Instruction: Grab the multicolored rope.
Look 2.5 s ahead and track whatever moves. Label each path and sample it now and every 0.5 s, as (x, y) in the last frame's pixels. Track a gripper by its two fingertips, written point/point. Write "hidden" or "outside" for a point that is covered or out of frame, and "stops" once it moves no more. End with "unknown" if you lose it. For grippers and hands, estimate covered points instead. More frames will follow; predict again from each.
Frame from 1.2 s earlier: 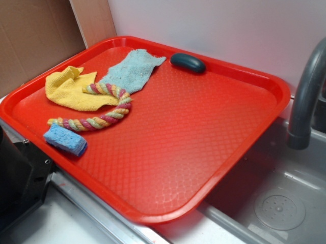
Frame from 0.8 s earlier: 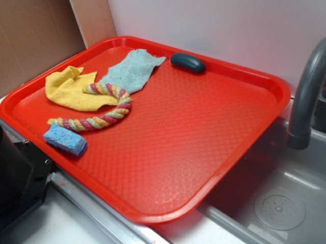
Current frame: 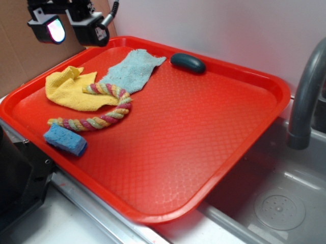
multicolored rope: (98, 109) (98, 109) (99, 108) (100, 108) (94, 88) (88, 68)
robot's right gripper: (61, 40)/(95, 40) (79, 66)/(117, 65) (105, 104)/(143, 102) (117, 106)/(146, 103) (114, 92)/(129, 94) (102, 19)/(114, 24)

